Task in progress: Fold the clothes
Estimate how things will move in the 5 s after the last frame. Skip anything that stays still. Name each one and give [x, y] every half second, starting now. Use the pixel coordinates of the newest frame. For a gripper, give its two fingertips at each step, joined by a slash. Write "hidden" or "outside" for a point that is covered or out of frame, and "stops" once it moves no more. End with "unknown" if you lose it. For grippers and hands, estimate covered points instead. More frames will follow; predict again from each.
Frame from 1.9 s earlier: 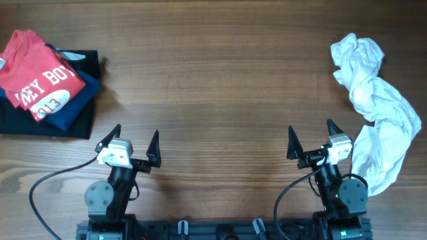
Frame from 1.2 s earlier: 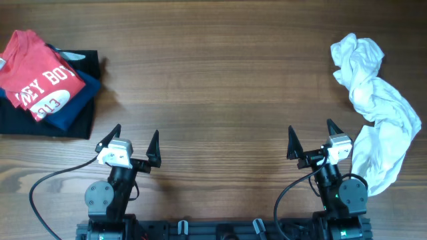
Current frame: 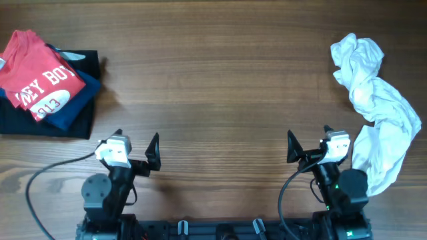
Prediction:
white t-shirt: [378, 115] [378, 115] [378, 115] [378, 115] [364, 116] [305, 115] [283, 115] [283, 115] [253, 104] [224, 92] [200, 83]
robot's left gripper: [121, 131]/[156, 135] [116, 117]/[153, 117] [122, 118]/[157, 118] [122, 118]/[158, 118] [122, 118]/[158, 118] [122, 116]/[158, 117] [130, 107]/[164, 110] [189, 132]/[211, 128] [169, 98]/[169, 98] [161, 102]/[187, 90] [234, 108]/[252, 114]
robot's right gripper: [292, 132]/[325, 127] [293, 110]/[328, 109] [341, 130]/[369, 149] [360, 137]/[375, 152] [343, 138]/[343, 138] [208, 106]/[208, 106] [278, 89]/[309, 96] [305, 102]/[337, 115] [305, 107]/[336, 120] [305, 108]/[336, 121] [304, 110]/[336, 123]

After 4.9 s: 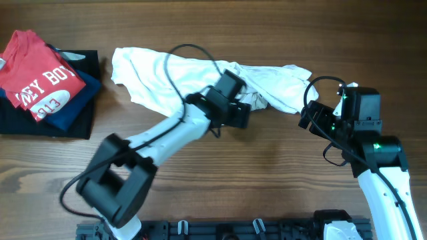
white t-shirt: [200, 83] [199, 84] [201, 93] [202, 101] [213, 103] [220, 103] [220, 103] [220, 103] [200, 110] [200, 110] [209, 101]
robot's left gripper: [225, 108]/[246, 114] [236, 110]/[236, 110] [179, 133]/[179, 133] [147, 136]/[147, 136] [125, 131]/[125, 131] [165, 150]/[188, 143] [175, 165]/[194, 154] [192, 162]/[192, 162] [136, 142]/[136, 142] [136, 146]/[136, 146] [136, 147]/[136, 147]
robot's right gripper: [304, 110]/[336, 123] [304, 111]/[336, 124] [290, 122]/[314, 128] [289, 117]/[290, 118] [316, 83]/[331, 91] [314, 115]/[333, 125] [314, 116]/[333, 127] [314, 117]/[333, 127] [315, 122]/[335, 133] [290, 127]/[302, 129] [336, 66]/[351, 75]

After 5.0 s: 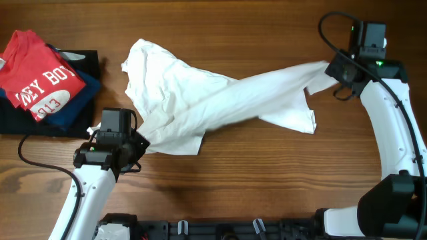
white t-shirt: [209, 101] [207, 103] [208, 103] [208, 103] [208, 108] [210, 112] [213, 116] [216, 117] stops
robot's right gripper: [336, 66]/[351, 75] [318, 88]/[339, 97] [331, 102]/[331, 102] [315, 95]/[326, 102] [322, 117]/[322, 117] [324, 140]/[324, 140] [326, 150]/[327, 151] [352, 144]/[352, 144] [319, 126]/[320, 126] [335, 124]/[341, 130] [323, 118]/[326, 123]

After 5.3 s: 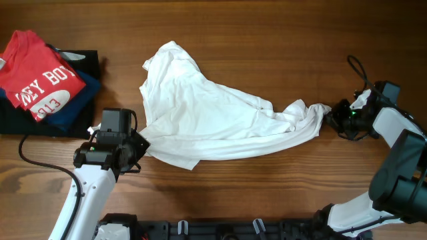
white t-shirt: [217, 117] [217, 117] [217, 117] [220, 118] [221, 118] [220, 117] [221, 116] [222, 114] [244, 109] [240, 109] [239, 96]
robot's left gripper: [135, 148]/[137, 147] [135, 148]/[137, 147] [135, 148]/[137, 147] [135, 148]/[137, 147] [135, 147]/[137, 145] [135, 147]/[137, 145] [135, 147]/[137, 145] [131, 127]/[131, 127] [73, 96]/[73, 96] [89, 64]/[89, 64] outside
robot's right gripper: [324, 118]/[324, 118] [336, 102]/[346, 111] [326, 117]/[327, 118] [358, 141]/[358, 141] [338, 112]/[346, 119] [344, 141]/[353, 150] [342, 142]/[343, 143] [362, 120]/[362, 121] outside [420, 69]/[421, 69] outside

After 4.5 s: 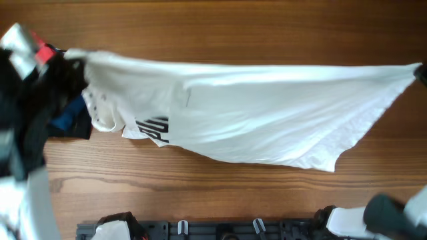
white t-shirt: [240, 109] [239, 96] [237, 83] [234, 85] [232, 92] [229, 87] [228, 83] [228, 81] stops
robot's left gripper: [89, 64]/[89, 64] outside [146, 93]/[146, 93] [132, 135]/[132, 135] [129, 152]/[129, 152] [127, 124]/[127, 124] [125, 103]/[126, 103] [128, 101]/[128, 101] [127, 96]/[127, 96] [122, 110]/[138, 100] [136, 135]/[152, 126]
robot's right gripper: [420, 69]/[421, 69] outside [376, 78]/[376, 78] [370, 122]/[370, 122] [370, 148]/[370, 149] [371, 125]/[371, 125] [359, 106]/[359, 106] [351, 101]/[351, 101] [348, 94]/[349, 94] [333, 96]/[346, 104] [330, 105]/[343, 114]

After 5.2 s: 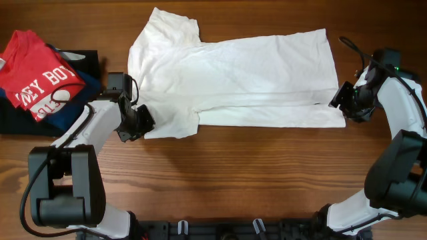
robot's left gripper: [142, 131]/[149, 127] [153, 104]/[153, 104] [147, 90]/[148, 90] [180, 124]/[193, 124] [181, 121]/[190, 123] [185, 124]/[185, 124] [184, 105]/[194, 106] [177, 111]/[186, 111] [138, 109]/[152, 104] [130, 120]/[146, 112] [129, 128]/[147, 120]
robot's right gripper: [330, 105]/[343, 114] [330, 105]/[343, 114] [330, 105]/[343, 113] [330, 106]/[343, 114] [330, 106]/[343, 114] [330, 106]/[343, 114] [330, 106]/[343, 114] [330, 106]/[343, 114] [328, 113]/[344, 122] [328, 115]/[348, 127] [328, 115]/[346, 127]

